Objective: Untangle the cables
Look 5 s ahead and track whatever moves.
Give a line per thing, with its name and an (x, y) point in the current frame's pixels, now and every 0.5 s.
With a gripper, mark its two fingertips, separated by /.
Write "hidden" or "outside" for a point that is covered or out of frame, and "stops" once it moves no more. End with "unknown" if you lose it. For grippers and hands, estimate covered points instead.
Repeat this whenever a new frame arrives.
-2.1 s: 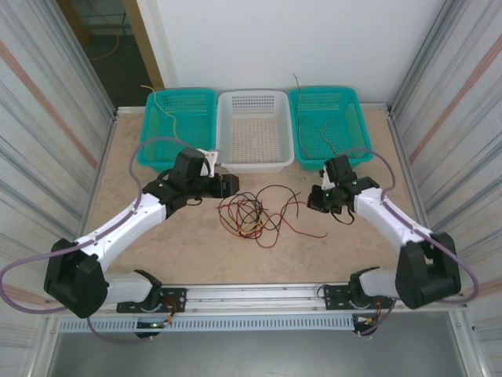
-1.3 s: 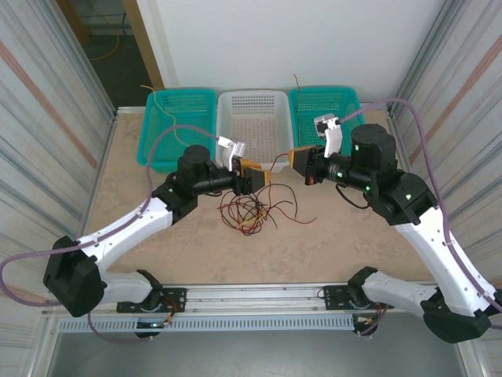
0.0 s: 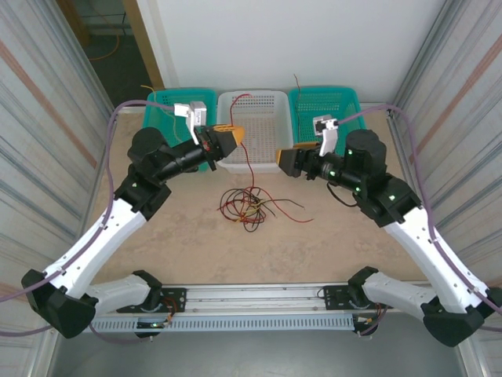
red cable: (245, 158) (242, 145) (239, 137) (237, 129) (236, 123) (254, 118) (277, 111) (316, 128) (320, 137) (323, 136) (328, 136)
black cable: (256, 210) (256, 209) (264, 223) (273, 236) (279, 247) stops
red cable: (265, 207) (258, 213) (259, 227) (260, 240) (261, 251) stops
robot's left gripper: (243, 131)/(244, 132) (240, 118)/(240, 119) (223, 89)/(223, 89) (204, 81)/(205, 81) (229, 98)/(229, 98) (233, 99)/(233, 99) (220, 117)/(229, 112) (241, 179)/(253, 182) (261, 220)/(274, 227) (262, 229)/(276, 237) (258, 232)/(273, 238)
robot's right gripper: (278, 152)/(294, 147) (253, 171)/(265, 166) (248, 196)/(258, 195) (259, 158)/(274, 151) (250, 146)/(259, 142) (252, 144)/(254, 143) (288, 125)/(289, 125) (319, 128)/(320, 128) (346, 115)/(346, 115) (334, 130)/(340, 131) (337, 121)/(347, 122)

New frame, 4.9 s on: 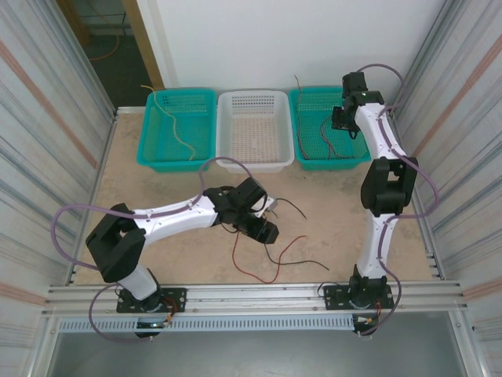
black cable: (279, 247) (279, 245) (278, 244) (276, 234) (271, 216) (266, 198) (262, 162) (258, 130) (252, 99) (256, 109) (248, 141)
red cable: (261, 251) (261, 251) (261, 251) (263, 249) (265, 246) (268, 243) stops
robot's left gripper: (259, 232)/(274, 239) (259, 237)/(271, 242) (262, 236)/(274, 243) (257, 239)/(268, 245) (262, 233)/(263, 234) (262, 196)/(262, 196) (247, 148)/(248, 148) (237, 112)/(237, 112) (237, 82)/(238, 82) (250, 91)/(251, 91) (244, 116)/(257, 121)
robot's right gripper: (338, 125)/(348, 126) (333, 122)/(345, 123) (325, 156)/(337, 158) (328, 157)/(339, 159) (325, 158)/(336, 160) (295, 159)/(306, 160) (261, 174)/(271, 171) (272, 166)/(287, 165) (301, 170)/(317, 174) (306, 175)/(322, 179) (305, 175)/(321, 179)

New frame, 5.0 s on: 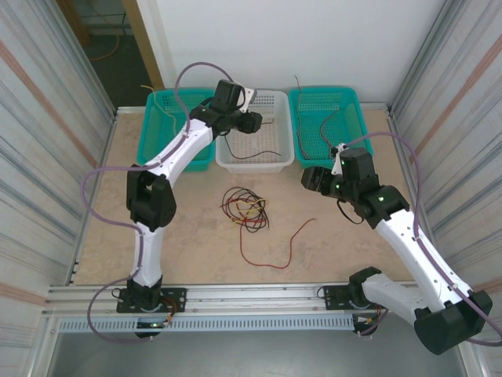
red cable: (269, 242) (269, 242) (269, 242) (269, 242) (269, 242) (270, 236) (277, 207) (281, 169) (276, 152) (267, 156) (267, 159)
robot's left gripper: (244, 117)/(257, 121) (226, 148)/(238, 153) (224, 201)/(235, 203) (236, 202)/(245, 205) (230, 181)/(240, 184) (227, 179)/(238, 182) (243, 168)/(254, 174) (276, 172)/(285, 182) (284, 172)/(284, 172) (281, 167)/(281, 168) (280, 168)/(280, 169)
robot's right gripper: (305, 175)/(321, 179) (277, 192)/(293, 192) (274, 202)/(289, 203) (282, 204)/(297, 206) (290, 239)/(301, 240) (288, 248)/(288, 249) (292, 198)/(293, 198) (295, 139)/(295, 139) (297, 120)/(298, 120) (276, 134)/(289, 135) (273, 144)/(273, 144)

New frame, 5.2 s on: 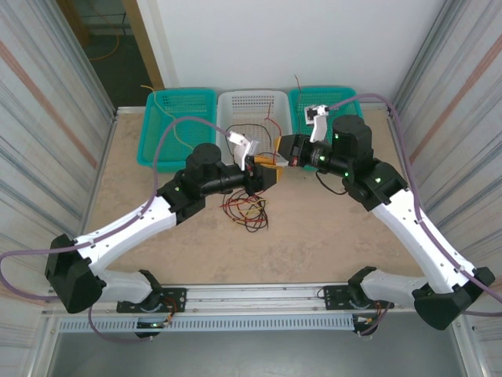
red cable: (267, 159) (309, 134) (332, 133) (334, 131) (333, 125) (338, 132) (345, 134) stops
robot's left gripper: (276, 164)/(282, 171) (220, 154)/(245, 163) (191, 171)/(216, 170) (193, 178)/(216, 176) (191, 180)/(214, 178) (192, 183)/(214, 181) (199, 188)/(219, 185) (220, 198)/(227, 197) stops
robot's right gripper: (277, 141)/(277, 141) (322, 102)/(323, 103) (344, 108)/(344, 108) (338, 102)/(338, 103) (341, 83)/(341, 83) (331, 123)/(332, 124) (329, 113)/(342, 116) (260, 184)/(270, 184) (262, 206)/(272, 206) (246, 194)/(256, 192) (253, 218)/(260, 217)

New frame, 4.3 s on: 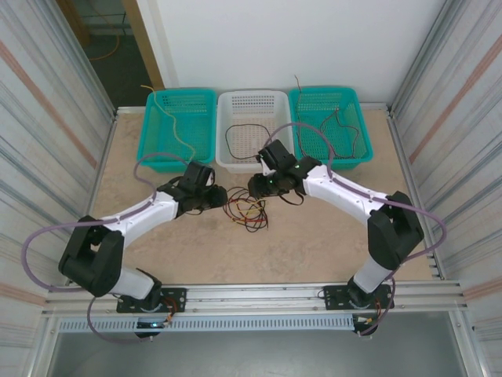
black cable: (246, 207) (246, 206) (247, 205) (248, 204) (248, 204) (248, 204) (248, 204) (250, 204) (256, 198) (256, 181) (249, 155)
black cable: (243, 206) (245, 206) (247, 206) (248, 206) (249, 207) (249, 207) (249, 207) (252, 207) (261, 207) (265, 207) (260, 210)
black cable: (249, 212) (250, 211) (250, 211) (251, 210) (251, 210) (251, 210) (251, 210) (254, 211) (262, 211) (264, 215) (255, 226)
red cable: (242, 210) (243, 210) (244, 210) (245, 211) (246, 211) (246, 211) (246, 211) (248, 213) (254, 215) (260, 216) (261, 217)
yellow cable: (249, 210) (251, 211) (252, 212) (254, 213) (256, 214) (256, 214) (256, 214) (259, 214) (267, 217) (272, 220) (273, 222)
robot's left gripper: (218, 199)/(225, 198) (220, 197)/(229, 196) (223, 195)/(231, 194) (228, 190)/(229, 190) (234, 180)/(235, 180) (241, 192)/(249, 194) (243, 190)/(250, 192) (248, 194)/(249, 194) (253, 178)/(254, 179) (248, 159)/(249, 159) (221, 131)/(221, 131)
robot's right gripper: (252, 191)/(263, 189) (249, 214)/(257, 213) (253, 217)/(259, 215) (255, 217)/(261, 216) (255, 191)/(266, 190) (269, 181)/(279, 181) (273, 180)/(283, 181) (275, 179)/(286, 181) (268, 180)/(279, 181) (258, 181)/(270, 182) (255, 200)/(265, 199)

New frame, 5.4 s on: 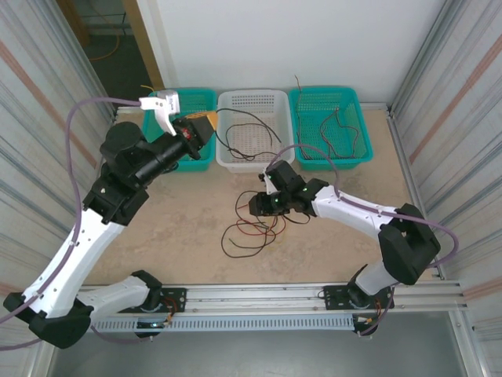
black cable: (256, 212) (256, 212) (256, 212) (256, 212) (256, 212) (256, 212) (256, 211) (255, 205) (248, 180) (243, 163) (241, 157)
red cable: (261, 218) (261, 218) (261, 218) (261, 218) (261, 218) (261, 218) (261, 218) (261, 216) (260, 207) (258, 200) (260, 197)
yellow cable: (274, 224) (274, 224) (274, 224) (274, 224) (274, 224) (274, 224) (274, 224) (272, 221) (263, 206) (256, 194) (255, 191)
robot's left gripper: (215, 115)/(215, 115) (215, 106)/(215, 106) (224, 89)/(224, 89) (229, 90)/(246, 86) (225, 115)/(241, 114) (216, 190)/(227, 190) (209, 181)/(220, 181) (206, 180)/(219, 180) (209, 171)/(225, 171) (220, 153)/(235, 157) (231, 146)/(231, 146)
robot's right gripper: (251, 209)/(260, 208) (268, 178)/(280, 177) (286, 163)/(300, 164) (290, 169)/(304, 170) (282, 173)/(299, 174) (263, 200)/(277, 199) (263, 201)/(273, 199) (268, 199)/(269, 199) (261, 178)/(261, 177) (262, 150)/(263, 150) (262, 147)/(262, 147)

